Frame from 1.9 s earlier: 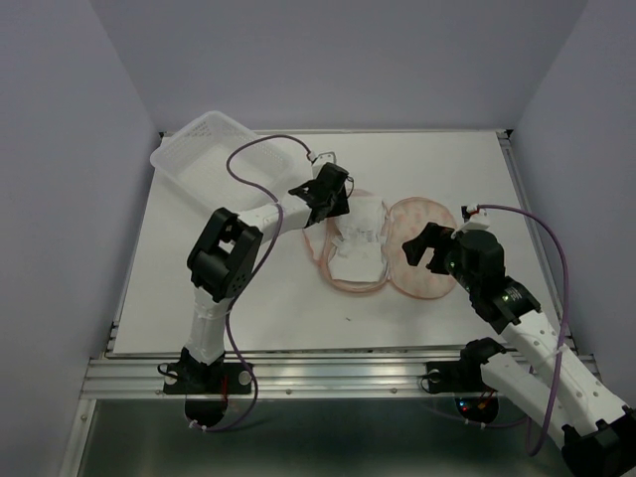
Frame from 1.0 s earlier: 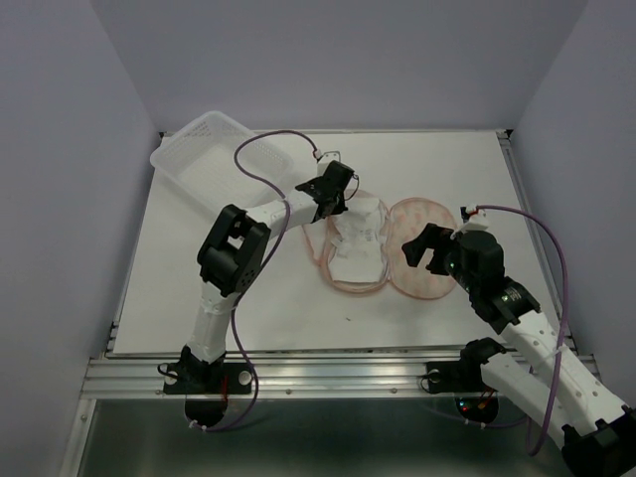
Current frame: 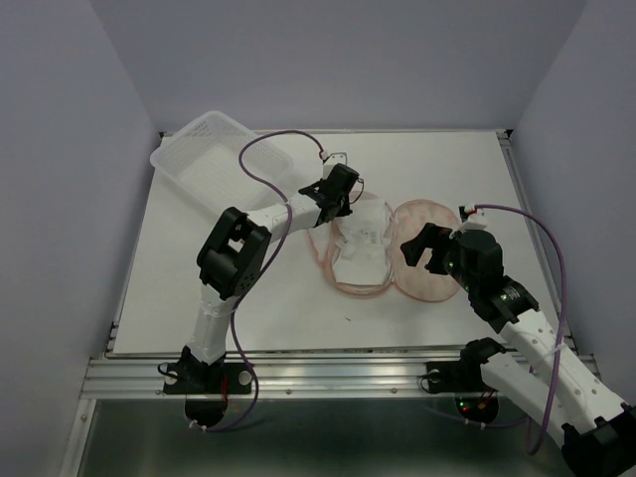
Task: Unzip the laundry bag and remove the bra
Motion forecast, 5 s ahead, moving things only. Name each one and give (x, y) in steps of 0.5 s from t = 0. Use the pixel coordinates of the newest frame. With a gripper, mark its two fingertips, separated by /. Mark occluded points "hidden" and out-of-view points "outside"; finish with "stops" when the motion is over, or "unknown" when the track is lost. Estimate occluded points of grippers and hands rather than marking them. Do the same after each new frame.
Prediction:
white bra: (362, 242) (362, 242) (361, 240) (347, 213) (307, 161) (238, 122) (233, 130) (251, 121) (246, 162) (239, 175) (234, 175)
robot's left gripper: (337, 208)/(344, 207) (339, 207)/(342, 207) (341, 205)/(341, 205) (347, 165)/(347, 165) (304, 118)/(304, 118) (219, 74)/(219, 74) (225, 104)/(225, 104) (217, 92)/(217, 92) (212, 152)/(212, 152) (195, 154)/(195, 154) (179, 161)/(202, 143)

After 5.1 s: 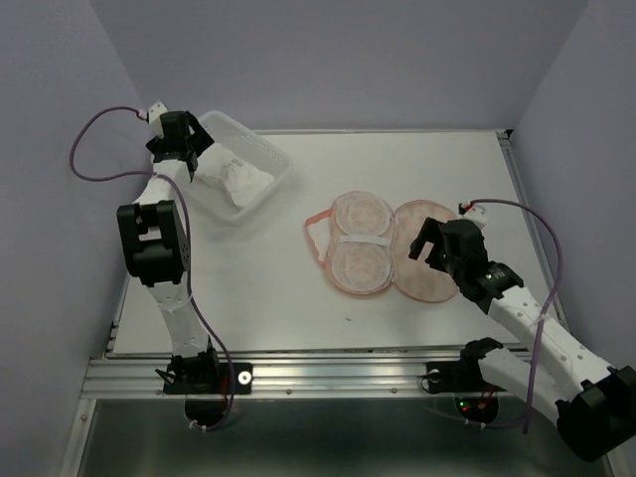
pink patterned laundry bag: (388, 246) (388, 246) (387, 246) (387, 246) (387, 245) (394, 236) (397, 228) (384, 236) stops
robot's left gripper: (179, 157)/(202, 139) (152, 138)/(186, 121) (179, 215)/(212, 203) (177, 213)/(210, 201) (177, 213)/(210, 201) (175, 213)/(208, 201) (175, 212)/(208, 200) (174, 212)/(208, 199) (165, 207)/(200, 194) (110, 224)/(155, 207) (68, 260)/(113, 235)
robot's right gripper: (414, 243)/(445, 253) (459, 234)/(485, 255) (453, 244)/(470, 259) (455, 248)/(462, 254) (459, 250)/(459, 250) (465, 193)/(465, 193) (401, 199)/(401, 199) (367, 228)/(376, 229) (377, 211)/(409, 212) (490, 191)/(531, 202) (521, 206)/(564, 218)

